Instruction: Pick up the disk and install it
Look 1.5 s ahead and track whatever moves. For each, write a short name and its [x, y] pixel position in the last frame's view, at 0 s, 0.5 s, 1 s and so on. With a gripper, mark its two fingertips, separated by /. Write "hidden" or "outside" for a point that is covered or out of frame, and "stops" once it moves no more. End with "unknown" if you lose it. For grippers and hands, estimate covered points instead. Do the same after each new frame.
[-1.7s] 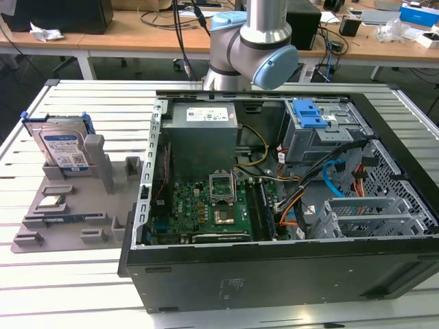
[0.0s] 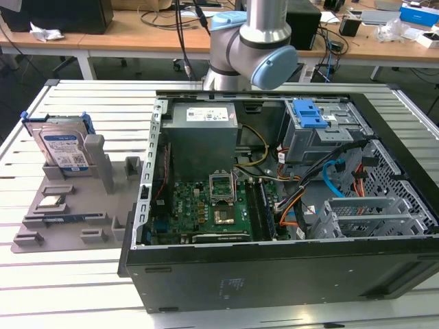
gripper: [11, 110]/outside [17, 107]/[4, 125] [23, 107]/[11, 124] [29, 107]/[18, 124]

